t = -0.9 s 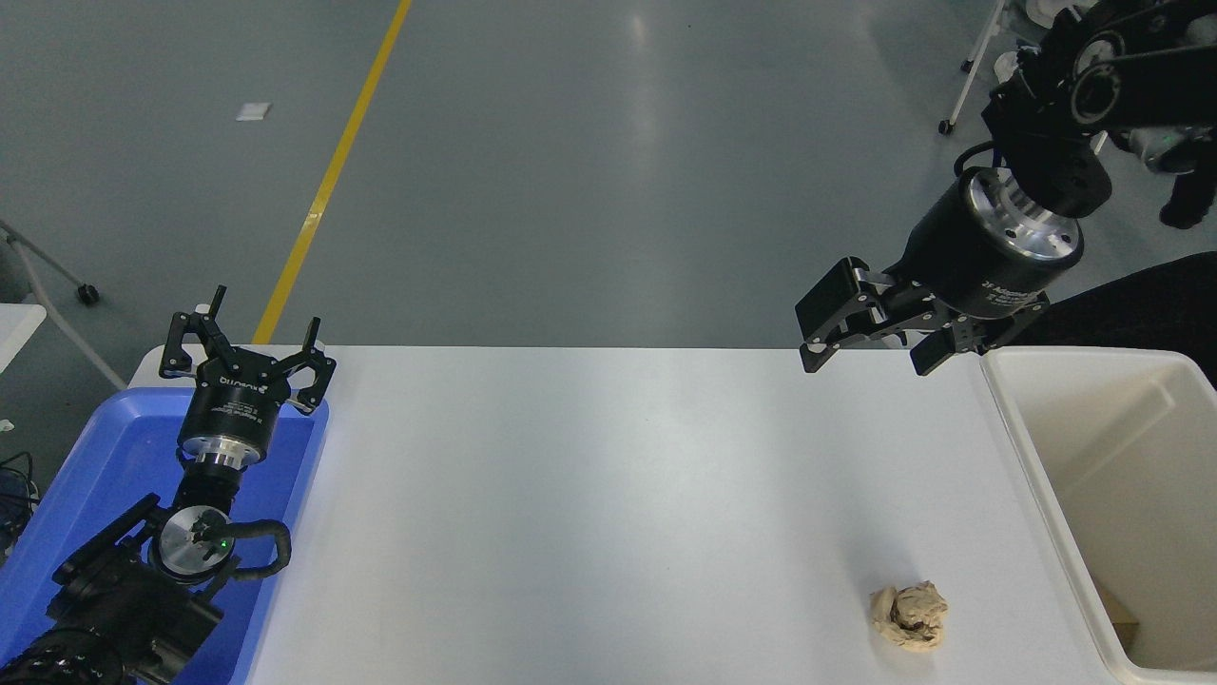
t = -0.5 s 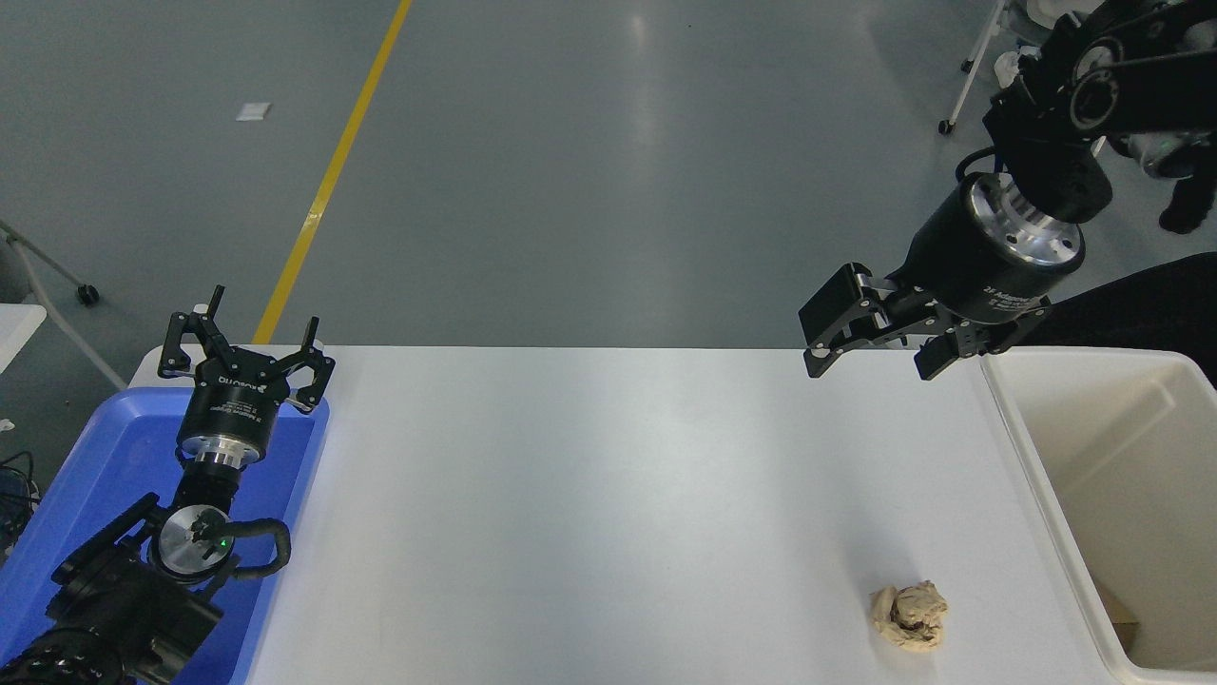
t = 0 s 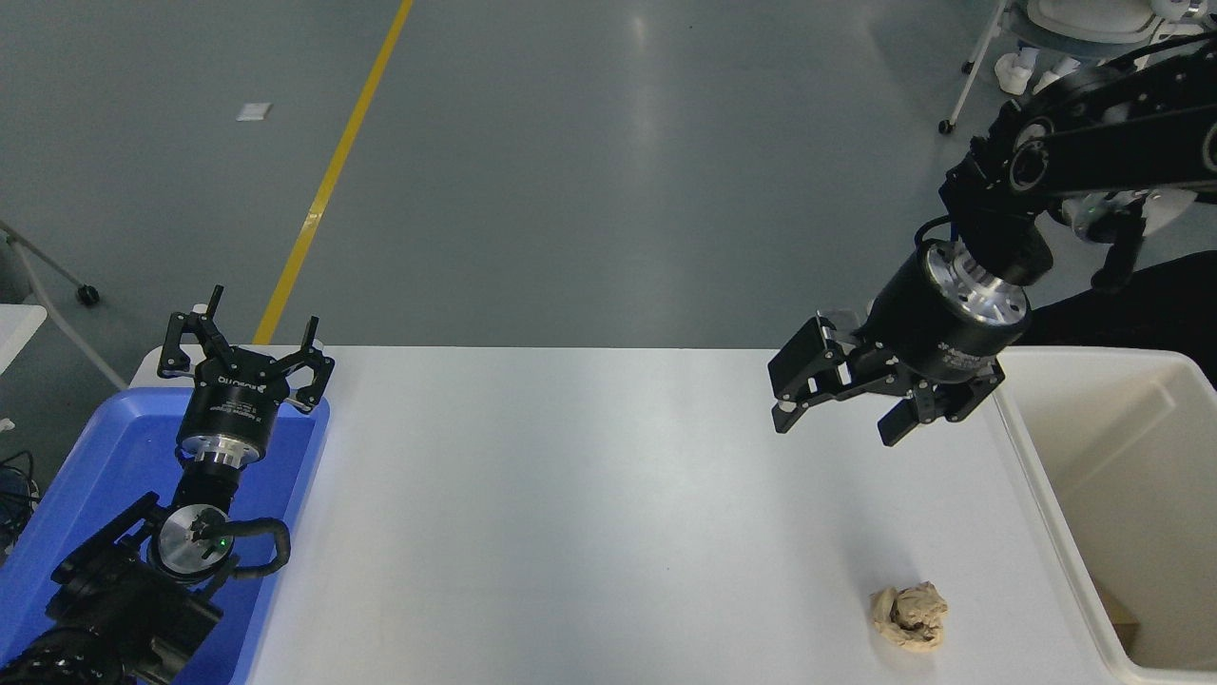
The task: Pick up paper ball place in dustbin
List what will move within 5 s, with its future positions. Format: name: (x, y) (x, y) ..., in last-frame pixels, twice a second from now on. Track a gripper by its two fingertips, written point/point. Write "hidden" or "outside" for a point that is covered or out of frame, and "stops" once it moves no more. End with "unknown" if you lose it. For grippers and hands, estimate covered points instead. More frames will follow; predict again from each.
crumpled brown paper ball: (909, 616) (909, 616) (909, 616) (909, 616) (920, 600) (980, 502) (1042, 397) (1121, 339) (1201, 394) (1179, 483) (1120, 529)
robot's right gripper: (787, 418)/(886, 430) (849, 506)/(938, 517) (898, 574)/(980, 582) (910, 610)/(929, 613) (927, 599)/(927, 599) (1012, 471)/(1012, 471) (1068, 331)/(1068, 331) (1159, 320)/(1159, 320) outside (1204, 479)/(1204, 479) (1102, 505)/(1176, 556)

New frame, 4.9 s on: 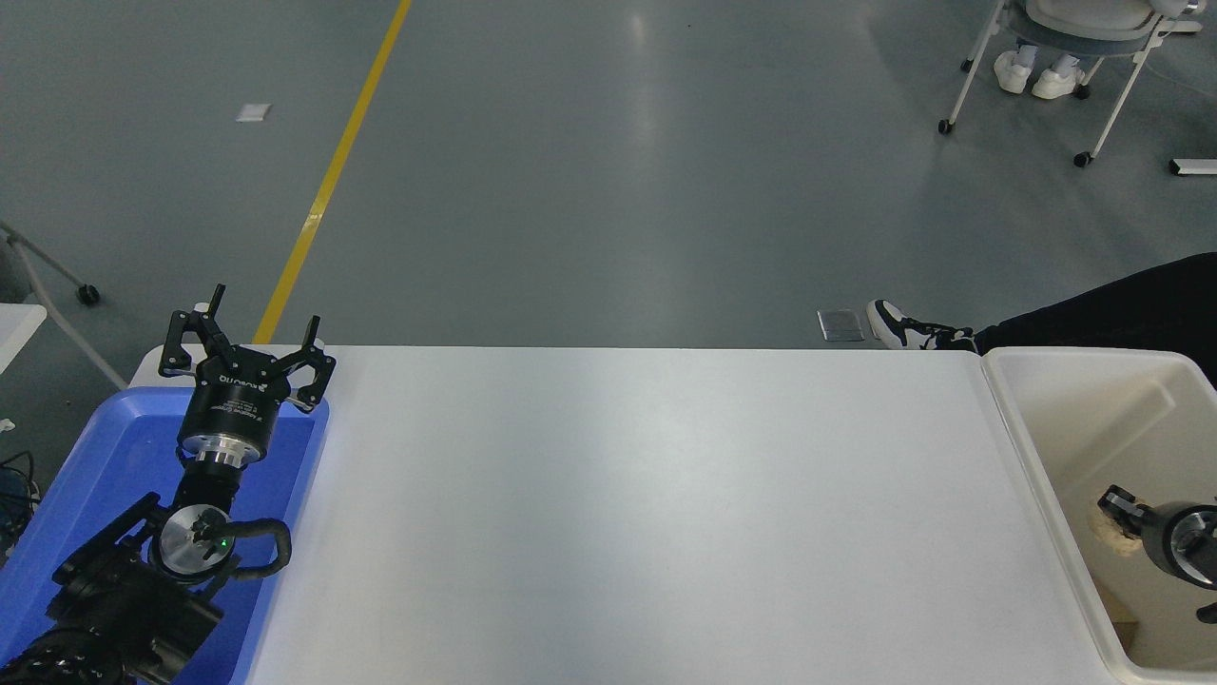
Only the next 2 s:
robot's right gripper: (1129, 518)/(1149, 531) (1103, 494)/(1177, 546) (1104, 403)/(1193, 433) (983, 397)/(1071, 420) (873, 392)/(969, 400)

